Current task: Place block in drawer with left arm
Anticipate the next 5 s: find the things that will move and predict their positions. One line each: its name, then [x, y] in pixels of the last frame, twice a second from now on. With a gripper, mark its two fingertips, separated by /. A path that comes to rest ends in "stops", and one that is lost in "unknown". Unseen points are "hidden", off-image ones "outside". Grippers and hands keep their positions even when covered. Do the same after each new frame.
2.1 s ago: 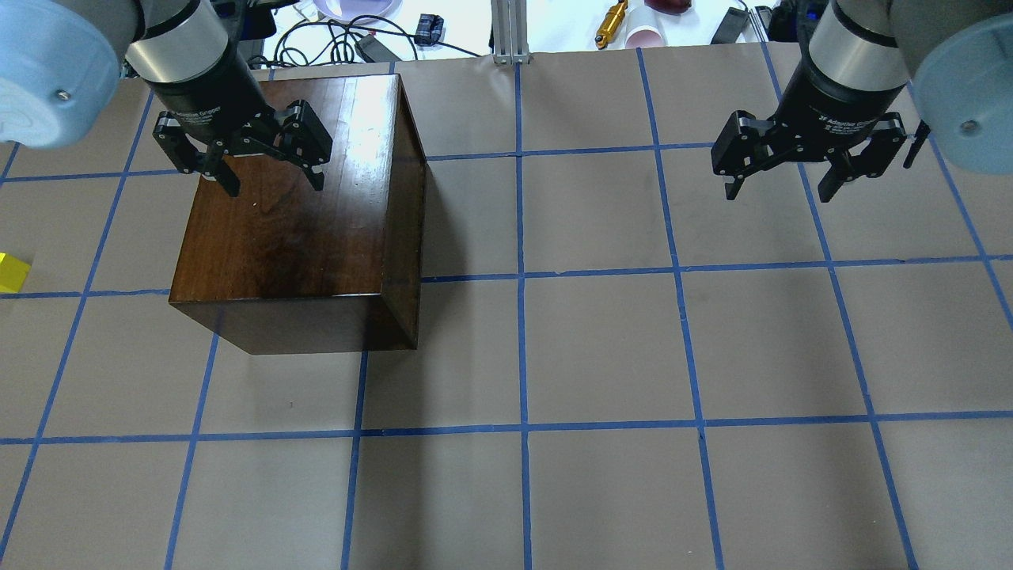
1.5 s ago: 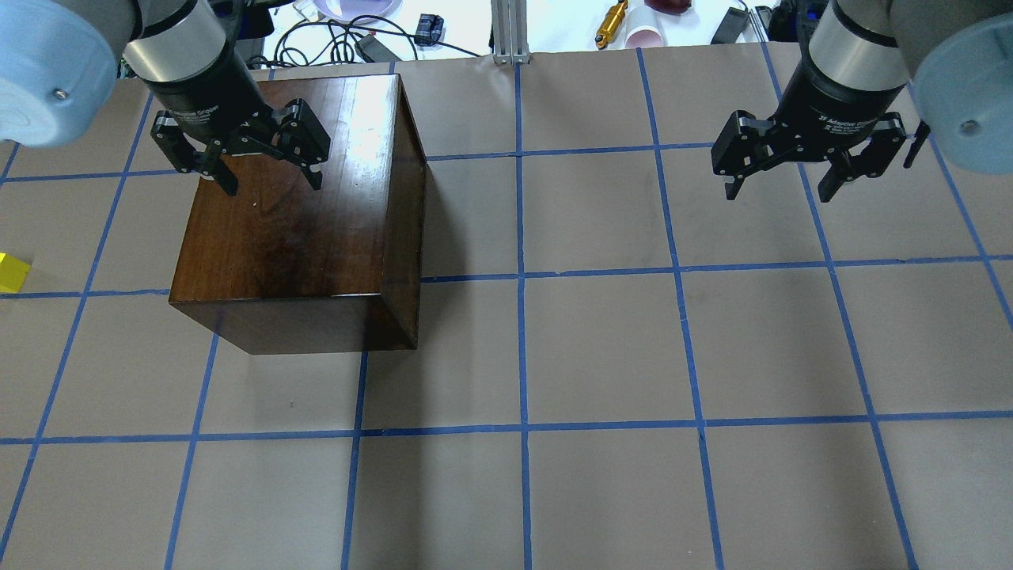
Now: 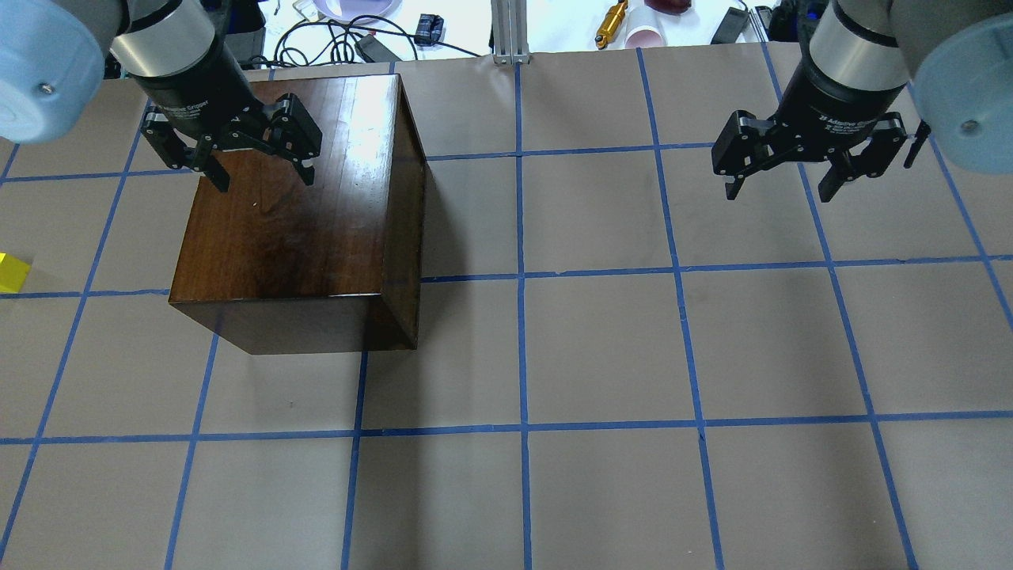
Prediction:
left gripper: [223, 190]/[309, 184] [183, 178]/[268, 167] [126, 162]/[208, 143] [61, 166]/[137, 148] [46, 174]/[113, 162] [72, 185]/[127, 175] [104, 197]/[152, 186] [136, 204]/[180, 192] [159, 204]/[196, 192] [167, 209]/[201, 194] [170, 211]/[203, 196]

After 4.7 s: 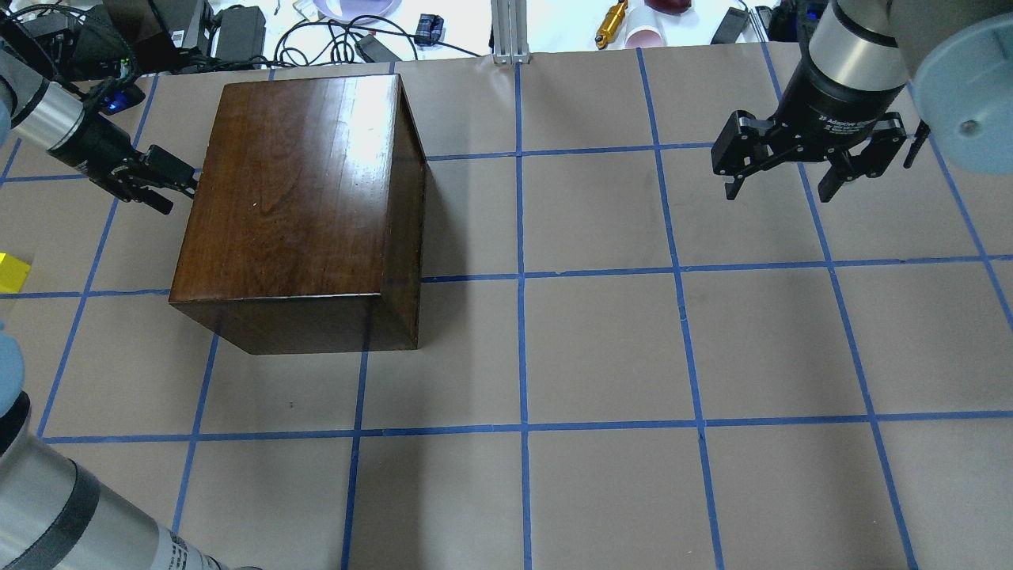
wooden drawer: hidden hidden hidden hidden [258, 207] [256, 208] [253, 208] [249, 209] [244, 209] [237, 209] [231, 209]
left gripper: [169, 211]/[203, 195] [171, 212]/[204, 196] [173, 214]/[206, 198] [176, 217]/[207, 199] [167, 215]/[198, 198] [160, 211]/[191, 198] [155, 207]/[189, 199] [150, 202]/[186, 199] [144, 199]/[182, 200] [139, 196]/[179, 201] [133, 193]/[176, 201]

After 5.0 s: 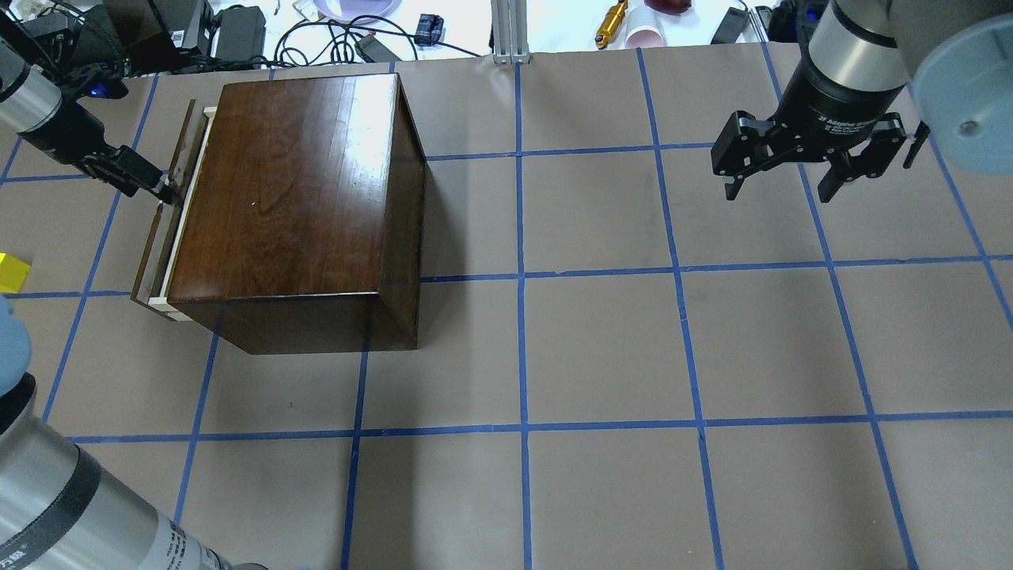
wooden drawer: [231, 209] [223, 210] [216, 211] [206, 211] [195, 211] [188, 212] [183, 212] stops
left gripper: [133, 193]/[176, 201] [141, 194]/[169, 201] [145, 195]/[162, 201] [141, 196]/[152, 200] [131, 196]/[141, 200] [124, 194]/[134, 199] [118, 192]/[128, 197] [108, 190]/[119, 194] [63, 190]/[75, 189] [15, 194]/[25, 189] [5, 231]/[12, 219]

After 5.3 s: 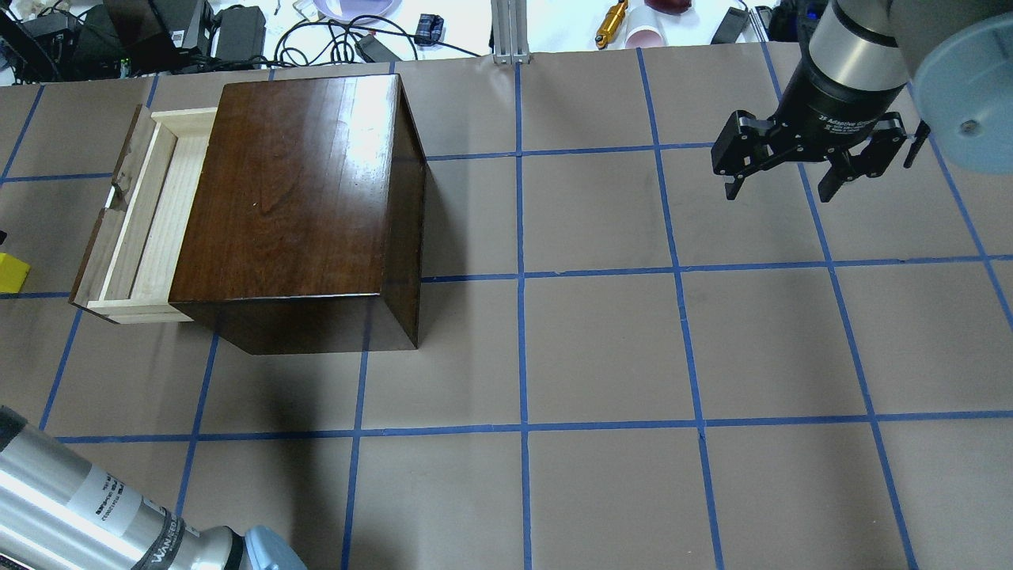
yellow block: [10, 274] [10, 274] [9, 273] [0, 263] hidden [12, 155] [103, 149] [143, 177] [161, 193] [173, 201] [174, 201]
left gripper: [0, 250]/[5, 236] [0, 266]/[15, 252] [0, 277]/[17, 264] outside outside [0, 146]/[23, 142] [79, 136]/[123, 140] [118, 161]/[165, 167] [136, 180]/[182, 181] [146, 191]/[194, 185] [132, 174]/[192, 161]

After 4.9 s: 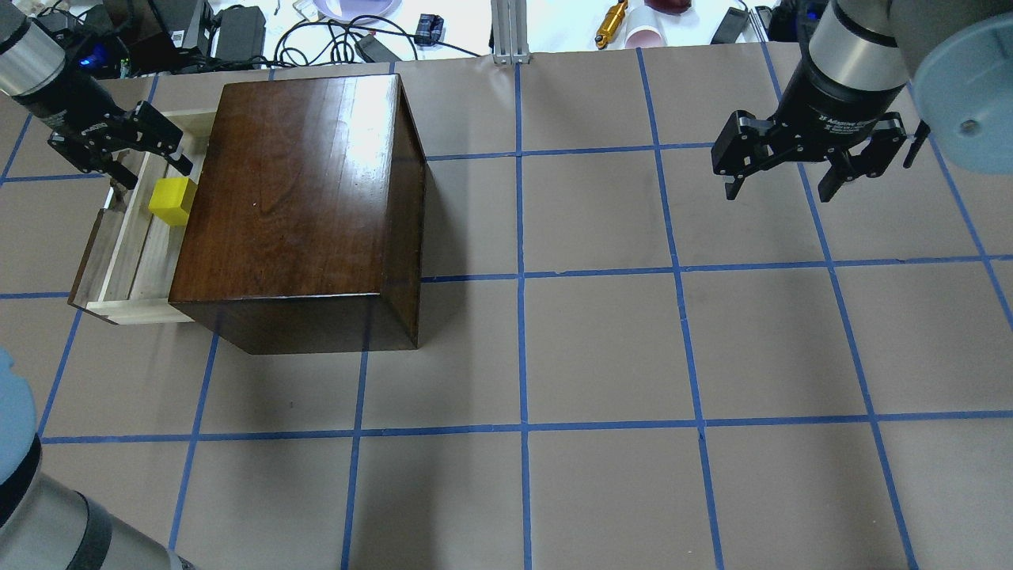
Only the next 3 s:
left gripper: [131, 185]/[188, 171] [133, 145]/[201, 135] [189, 145]/[266, 141] [228, 171]/[308, 171] [233, 197]/[315, 195] [233, 211]/[317, 207] [233, 217]/[317, 214]

